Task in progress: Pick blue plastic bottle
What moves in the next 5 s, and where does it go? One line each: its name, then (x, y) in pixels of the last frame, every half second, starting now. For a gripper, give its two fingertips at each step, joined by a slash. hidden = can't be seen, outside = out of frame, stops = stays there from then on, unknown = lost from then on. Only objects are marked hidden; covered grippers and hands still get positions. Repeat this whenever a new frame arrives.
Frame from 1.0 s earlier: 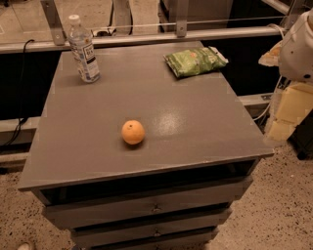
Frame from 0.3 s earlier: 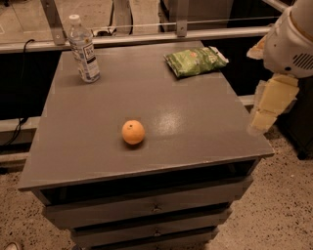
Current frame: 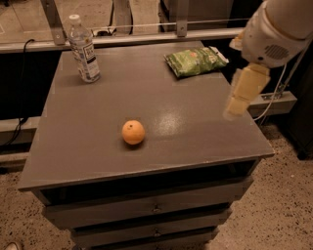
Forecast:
clear plastic bottle with blue label: (84, 51) (84, 51) (84, 51) (84, 51) (84, 51) (84, 51) (84, 51) (84, 51) (83, 51) (88, 45) (93, 39)
robot gripper: (230, 117)/(231, 45) (187, 97)/(199, 36) (147, 83)/(168, 33) (132, 81)/(154, 35) (117, 78)/(139, 37) (102, 76)/(125, 39) (89, 73)/(109, 40) (76, 71)/(93, 40) (70, 65)/(79, 48) (76, 58)/(84, 43) (82, 51)/(89, 38)

